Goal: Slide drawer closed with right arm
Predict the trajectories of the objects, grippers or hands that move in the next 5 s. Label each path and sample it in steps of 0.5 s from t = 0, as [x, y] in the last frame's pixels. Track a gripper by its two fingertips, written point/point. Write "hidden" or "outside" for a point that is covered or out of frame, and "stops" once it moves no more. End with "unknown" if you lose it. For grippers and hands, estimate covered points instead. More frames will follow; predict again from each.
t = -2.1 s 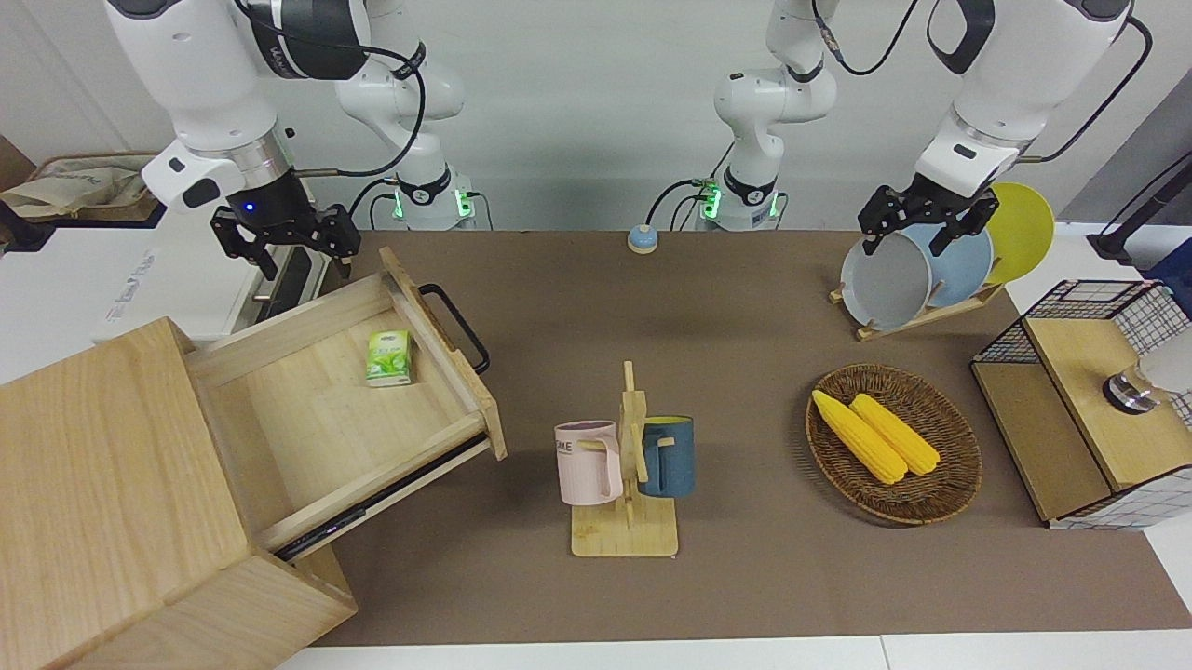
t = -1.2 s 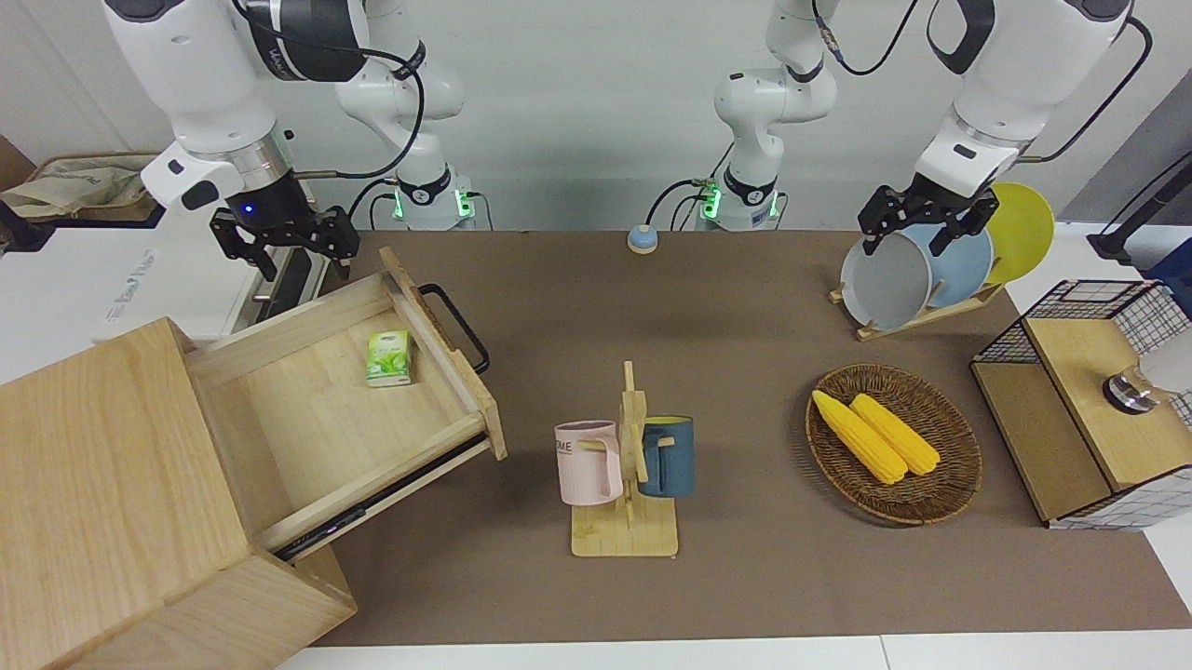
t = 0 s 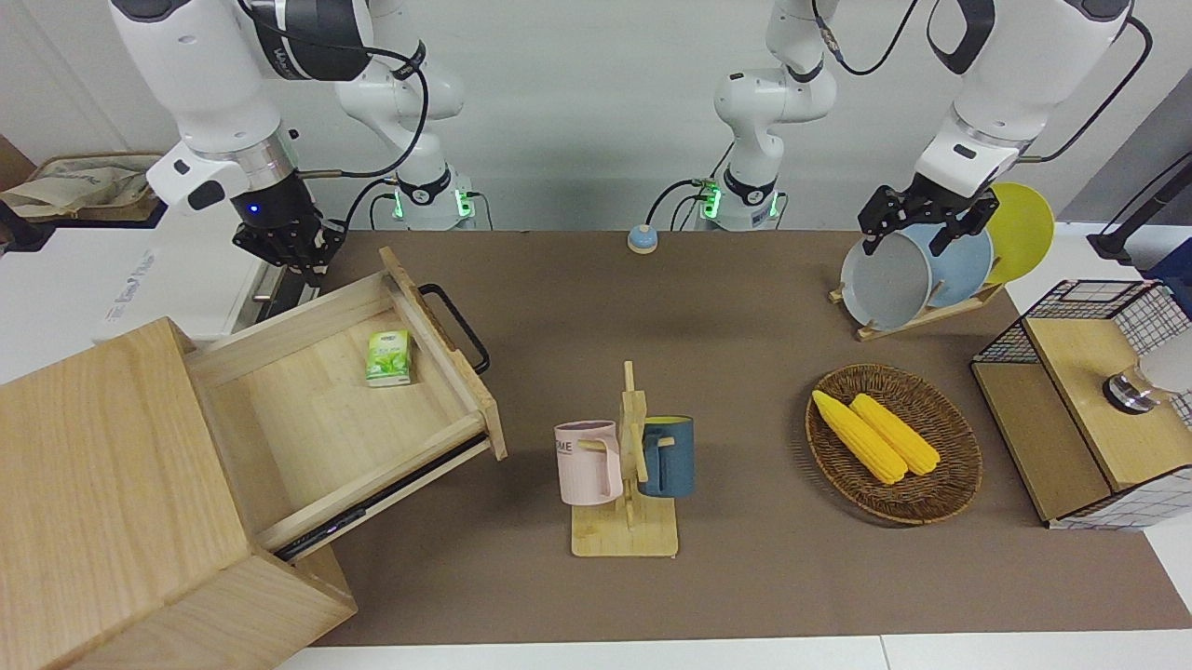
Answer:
wooden drawer with black handle: [337, 404] [337, 404] [337, 404] [337, 404] [337, 404] [337, 404] [337, 404] [337, 404] [326, 410] [287, 429] [240, 453]
small green packet: [387, 357] [387, 357] [387, 357] [387, 357] [387, 357] [387, 357] [387, 357] [387, 357] [376, 363] [336, 382] [285, 406]
robot's right gripper: [318, 281]/[319, 281] [326, 238]/[326, 238] [411, 211]/[412, 211] [470, 213]/[470, 213] [522, 245]/[522, 246] [540, 278]/[540, 279] [530, 311]/[530, 311] [503, 337]/[503, 337] [483, 357]/[483, 357] [437, 370]/[437, 370] [387, 380]/[388, 380]

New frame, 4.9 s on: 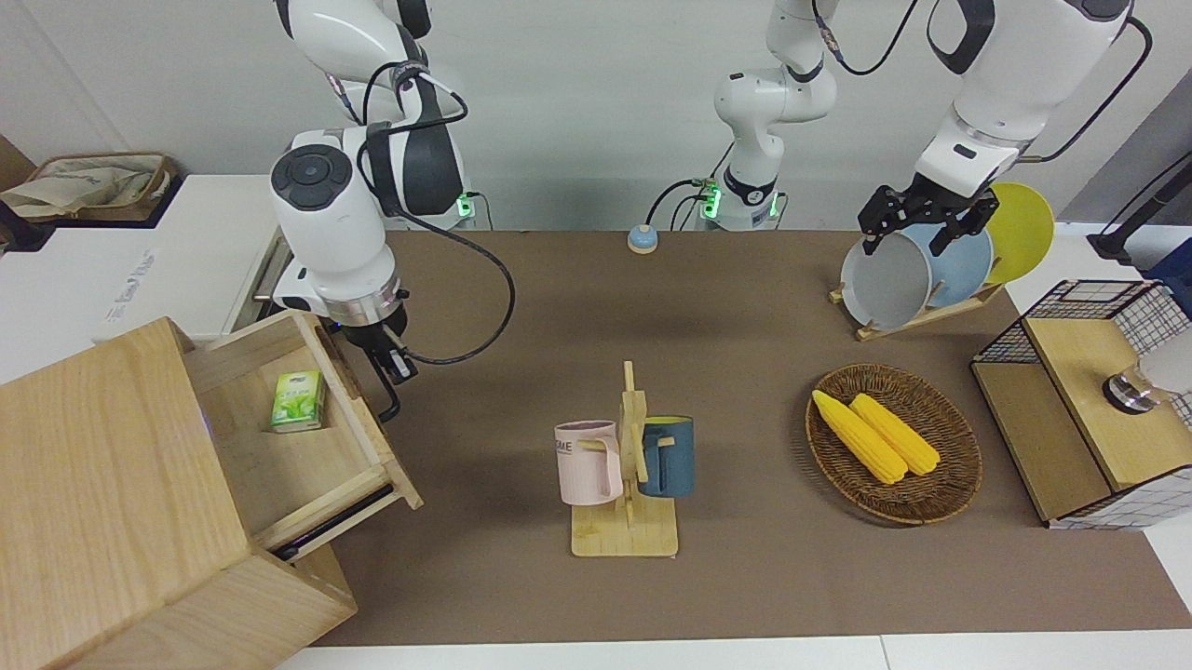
wooden drawer with black handle: [251, 447] [207, 470] [170, 489] [150, 500] [143, 503] stops
small green packet: [298, 400] [250, 423] [222, 437] hidden hidden hidden hidden hidden hidden hidden hidden
robot's right gripper: [400, 377]/[400, 377] [353, 388]/[353, 388] [316, 396]/[316, 397] [295, 401]/[296, 402] [292, 401]/[292, 402] [303, 402]/[304, 403] [399, 373]/[400, 373] [444, 302]/[445, 302] [398, 222]/[399, 222] [338, 219]/[342, 219] [308, 223]/[358, 219]

